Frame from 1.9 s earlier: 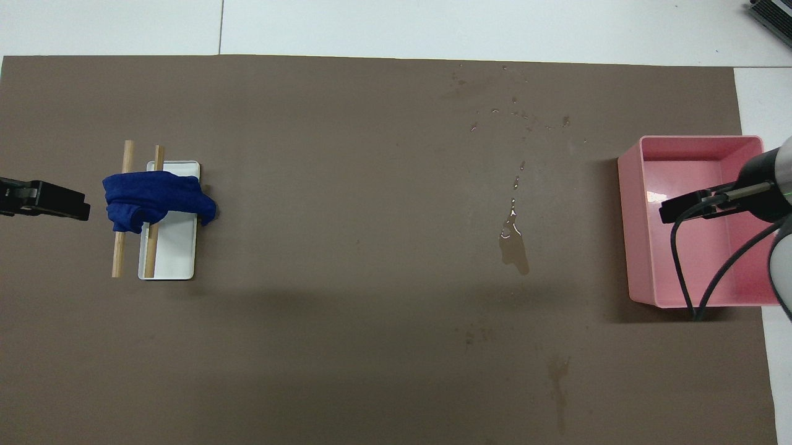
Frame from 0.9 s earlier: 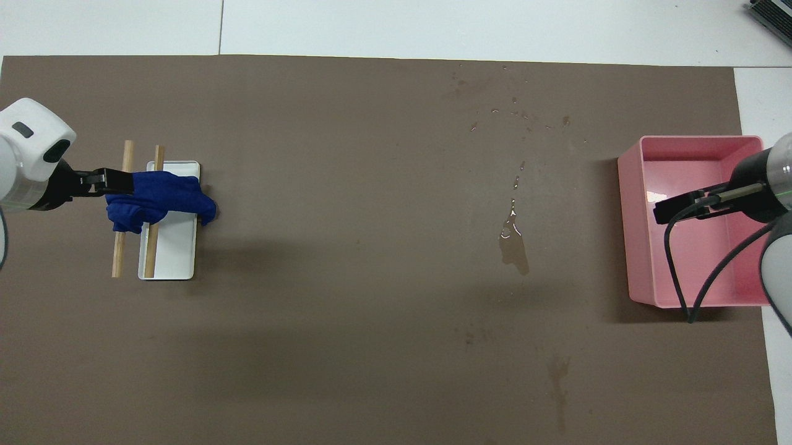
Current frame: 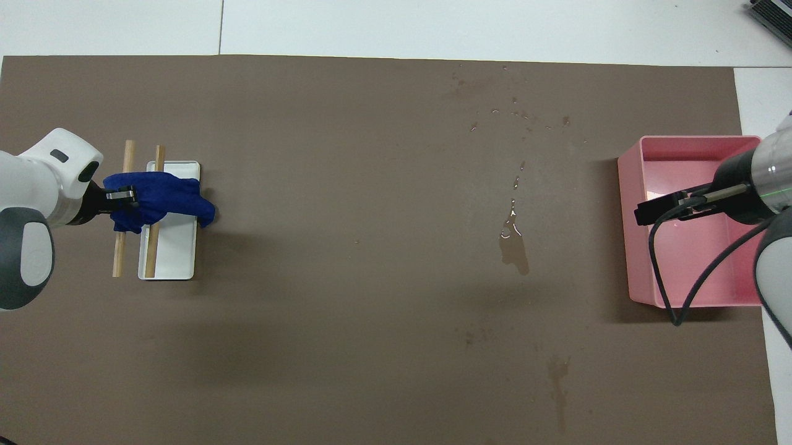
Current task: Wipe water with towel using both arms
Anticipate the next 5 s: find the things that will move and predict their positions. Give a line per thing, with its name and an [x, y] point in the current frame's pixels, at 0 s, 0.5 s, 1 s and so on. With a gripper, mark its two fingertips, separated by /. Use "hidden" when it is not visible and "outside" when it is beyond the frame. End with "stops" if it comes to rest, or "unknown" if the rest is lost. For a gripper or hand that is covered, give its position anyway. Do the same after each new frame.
blue towel: [157, 200] [152, 199] [146, 184] [235, 189] [335, 202] [369, 189] [391, 201] [406, 210] [404, 219] [431, 242] [502, 266]
robot's left gripper: [133, 203]/[114, 206] [121, 197]/[113, 199] [118, 175]/[113, 179] [193, 174]/[191, 182] [313, 189]/[312, 197] [365, 167]/[366, 177] [411, 190]/[412, 200] [409, 190]/[410, 200] [406, 185]/[410, 204] [356, 156]/[354, 228] [253, 183]/[210, 221]
robot's right gripper: [700, 206]/[640, 217] [662, 216]/[606, 211] [598, 235]/[549, 207] [508, 231]/[475, 171] [427, 212]/[424, 139] [414, 230]/[413, 161] [404, 229]/[403, 162] [397, 212]/[394, 183] [393, 210]/[391, 201] [413, 244]/[409, 237] [496, 275]/[490, 276]

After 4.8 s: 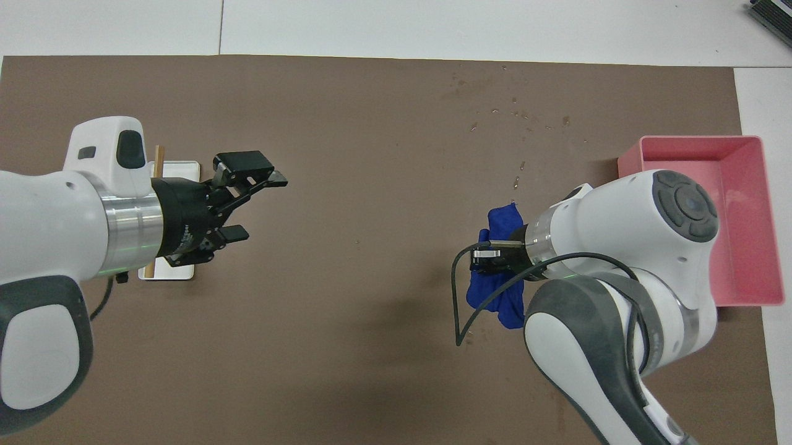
blue towel: [500, 266] [507, 268] [516, 262] [520, 253] [521, 240] [519, 227] [517, 221] [518, 210] [524, 193] [540, 166] [543, 152]
robot's left gripper: [285, 178]/[252, 229] [193, 205]/[133, 215] [144, 200]/[83, 195] [139, 203]/[78, 198] [117, 212]/[51, 206] stops
robot's right gripper: [484, 268]/[477, 268] [500, 284]/[495, 285] [524, 269]/[519, 270] [521, 261]/[516, 262] [524, 249]/[519, 251] [521, 235]/[516, 237] [519, 227]/[514, 229] [521, 216]/[516, 218] [532, 190]/[527, 192] [546, 176]/[541, 179] [548, 163]/[543, 166]

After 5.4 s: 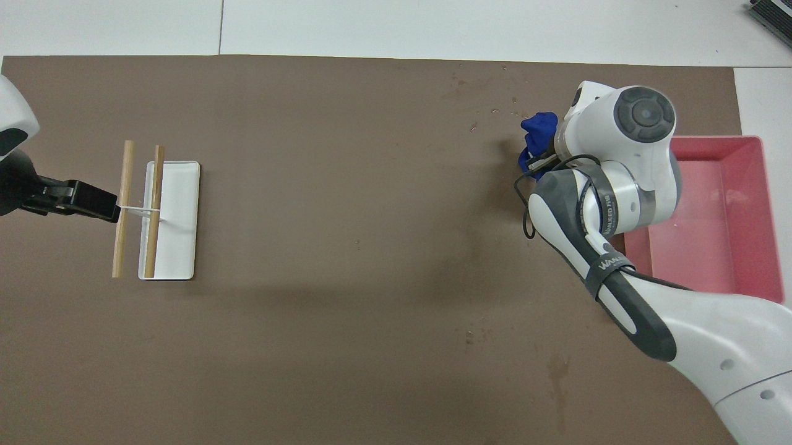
blue towel: [543, 143] [637, 148] [718, 176] [696, 203] [678, 222] stops
robot's right gripper: [547, 159]/[541, 162] [636, 159]/[630, 162] [721, 191]/[715, 195] [723, 197]/[701, 217] [733, 189]/[688, 223] [698, 232]/[636, 246] [694, 201]/[631, 214] [694, 200]/[630, 211] [695, 199]/[631, 209] [690, 210]/[627, 213] [690, 210]/[626, 213]

